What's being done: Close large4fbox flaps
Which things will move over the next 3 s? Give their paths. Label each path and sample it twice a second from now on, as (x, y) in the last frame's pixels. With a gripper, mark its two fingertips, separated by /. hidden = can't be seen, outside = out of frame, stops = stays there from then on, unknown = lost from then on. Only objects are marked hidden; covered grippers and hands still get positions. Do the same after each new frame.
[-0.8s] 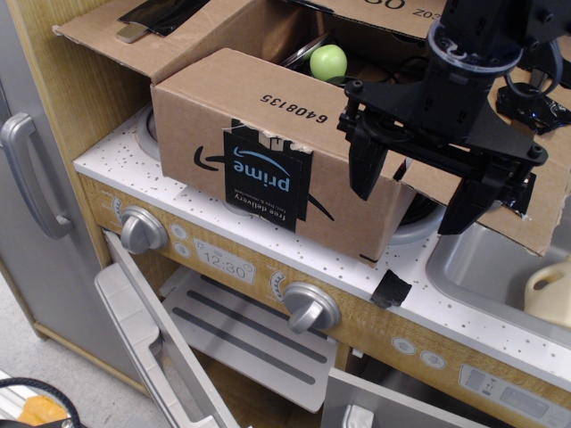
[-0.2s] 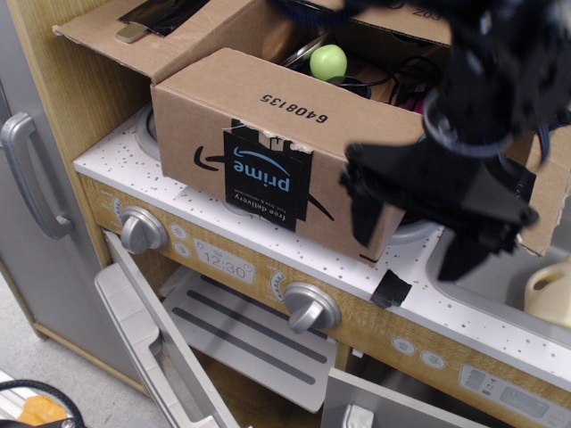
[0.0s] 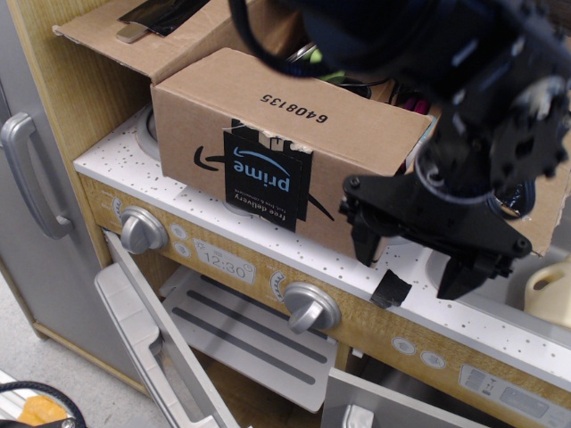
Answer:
black gripper: (366, 265)/(444, 298) (420, 267)/(496, 301) (449, 244)/(524, 282) (441, 183)/(519, 227) (370, 118)/(440, 166) (310, 92)/(373, 140) (269, 95)/(329, 141)

